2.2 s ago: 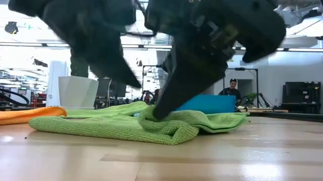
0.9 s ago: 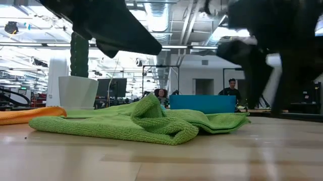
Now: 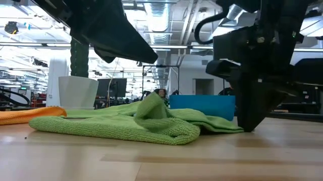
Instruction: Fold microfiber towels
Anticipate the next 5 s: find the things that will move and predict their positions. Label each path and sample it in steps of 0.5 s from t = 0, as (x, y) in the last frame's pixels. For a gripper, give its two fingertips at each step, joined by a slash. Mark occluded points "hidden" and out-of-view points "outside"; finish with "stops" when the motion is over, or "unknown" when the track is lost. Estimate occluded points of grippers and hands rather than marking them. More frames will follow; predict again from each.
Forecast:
green microfiber towel: (141, 124) (138, 123) (134, 121) (132, 122) (130, 124) (129, 126) stops
robot's left gripper: (155, 59)/(155, 59) (152, 62)/(152, 62) (149, 65)/(149, 65) (147, 67)/(147, 67) (138, 72)/(138, 72) (112, 57)/(112, 57) (104, 76)/(104, 76) (103, 78)/(103, 78) stops
robot's right gripper: (251, 140)/(244, 136) (231, 106)/(231, 106) (191, 91)/(190, 91) (172, 91)/(171, 90) (166, 81)/(162, 79) (143, 64)/(144, 66) (153, 115)/(153, 114) (142, 104)/(143, 103) (150, 131)/(150, 130) (128, 104)/(129, 104) (131, 120)/(132, 120)

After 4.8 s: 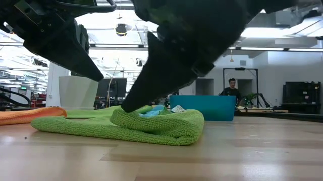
robot's left gripper: (101, 79)/(101, 79) (102, 79)/(102, 79) (113, 60)/(113, 60) (125, 92)/(125, 92) (133, 85)/(133, 85) (135, 114)/(135, 114) (111, 131)/(111, 131) (139, 54)/(139, 54) (144, 105)/(144, 105) (125, 139)/(125, 139) (128, 115)/(128, 115)
robot's right gripper: (126, 113)/(127, 113) (128, 119)/(129, 119) (117, 73)/(118, 74) (172, 101)/(172, 100) (176, 121)/(176, 121) (183, 156)/(182, 154) (185, 148)/(185, 147) (180, 74)/(180, 73) (171, 119)/(172, 119) (163, 94)/(163, 94) (167, 105)/(167, 105)

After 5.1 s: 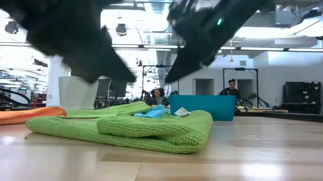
green microfiber towel: (129, 131) (129, 132) (129, 132) (129, 132) (129, 132) (135, 132) (136, 132) (140, 132) (156, 131) (166, 127) (171, 123)
robot's left gripper: (136, 81)/(136, 81) (134, 48)/(134, 48) (118, 21)/(118, 21) (20, 84)/(20, 84) (41, 116)/(39, 110) (46, 135)/(48, 131) (42, 135)/(42, 135) (50, 122)/(50, 122) (78, 105)/(78, 105) (102, 77)/(102, 77) (133, 54)/(133, 54)
robot's right gripper: (166, 85)/(167, 85) (162, 68)/(163, 69) (164, 126)/(165, 127) (159, 18)/(160, 22) (161, 22)/(162, 25) (164, 22)/(165, 26) (167, 34)/(169, 37) (177, 71)/(178, 72) (150, 123)/(151, 124) (150, 60)/(151, 62) (231, 129)/(231, 130)

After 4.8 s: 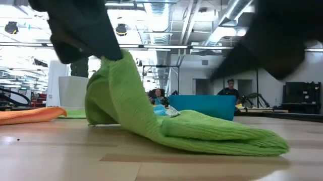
green microfiber towel: (169, 122) (174, 123) (185, 125) (195, 126) (202, 127) (203, 129) (207, 129) stops
robot's left gripper: (117, 61)/(117, 61) (140, 70)/(140, 70) (191, 68)/(191, 68) (214, 94)/(214, 94) (221, 90)/(221, 90) (222, 101)/(223, 100) (234, 110)/(256, 88) (192, 52)/(195, 21) (118, 48)/(115, 35) (104, 111)/(107, 104) (102, 132)/(102, 129)
robot's right gripper: (210, 83)/(210, 84) (223, 142)/(223, 142) (218, 145)/(219, 145) (227, 146)/(227, 146) (268, 135)/(267, 136) (261, 129)/(260, 130) (259, 132)/(259, 132) (260, 134)/(260, 134) (267, 134)/(266, 134) (258, 133)/(257, 133) (249, 132)/(249, 132)

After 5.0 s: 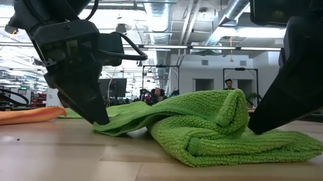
green microfiber towel: (208, 129) (214, 126) (218, 125) (220, 125) (222, 127) (223, 131) stops
robot's left gripper: (102, 132)/(102, 129) (102, 125)/(102, 125) (153, 81)/(153, 81) (172, 77)/(173, 75) (177, 72)/(187, 52) (166, 47)/(173, 23) (165, 65)/(171, 30) (172, 111)/(184, 82) (179, 93)/(189, 77) (208, 35)/(218, 10) outside
robot's right gripper: (249, 132)/(249, 132) (248, 132)/(248, 132) (273, 134)/(272, 134) (284, 128)/(283, 130) (317, 79)/(313, 83) (265, 72)/(265, 77) (269, 105)/(267, 105) (310, 95)/(306, 97) (242, 60)/(243, 64) (234, 21)/(235, 27) (255, 1)/(256, 12)

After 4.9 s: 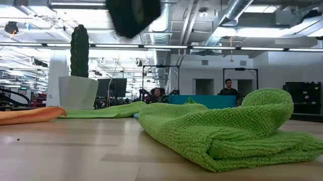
green microfiber towel: (225, 133) (223, 132) (222, 130) (220, 129) (218, 129) (218, 129) (219, 129) (219, 130) (219, 131) (234, 135) (234, 135)
robot's left gripper: outside (267, 105)/(318, 83) (207, 135)/(233, 131) (185, 153)/(202, 158) (177, 155)/(192, 159) (193, 31)/outside (189, 106)/(205, 100) (168, 134)/(178, 136) (171, 132)/(182, 133) (209, 48)/(230, 24) (251, 98)/(280, 97)
robot's right gripper: outside (250, 51)/(251, 69) (232, 61)/(234, 74) (218, 107)/(222, 115) (225, 121)/(226, 124) (215, 57)/(216, 64) (232, 89)/(232, 92) (258, 125)/(258, 126) (225, 106)/(225, 107) (266, 132)/(266, 133) (257, 107)/(257, 109)

